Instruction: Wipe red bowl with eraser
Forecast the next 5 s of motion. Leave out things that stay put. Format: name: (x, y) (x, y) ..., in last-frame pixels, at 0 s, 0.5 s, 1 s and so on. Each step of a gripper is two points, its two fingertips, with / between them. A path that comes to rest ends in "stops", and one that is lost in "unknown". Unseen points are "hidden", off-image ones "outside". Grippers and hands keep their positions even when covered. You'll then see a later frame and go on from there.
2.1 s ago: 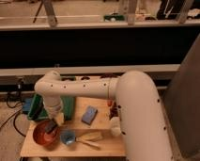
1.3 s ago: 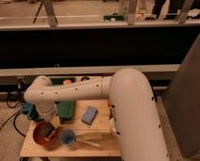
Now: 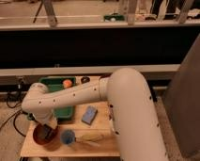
black eraser: (46, 131) (44, 131) (46, 131) (49, 132) (47, 132) (45, 132) (46, 130) (48, 127) (45, 128) (43, 132) (49, 132)
robot's right gripper: (47, 128)/(45, 128) (44, 128)/(42, 128) (42, 131)/(41, 131) (49, 129)/(48, 128) (46, 123)/(45, 123) (42, 126)/(40, 126) (48, 127)/(46, 127) (51, 123)/(49, 123) (45, 124)/(43, 123) (43, 129)/(42, 129) (49, 129)/(47, 129)

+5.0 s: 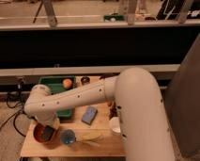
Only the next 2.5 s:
black eraser: (49, 132) (50, 129) (46, 130) (44, 131) (45, 132) (47, 129)
robot's right gripper: (49, 129)/(47, 129) (50, 126)/(49, 126) (44, 125)/(43, 125) (42, 129)/(41, 129) (46, 131)/(44, 131) (48, 126)/(46, 126)

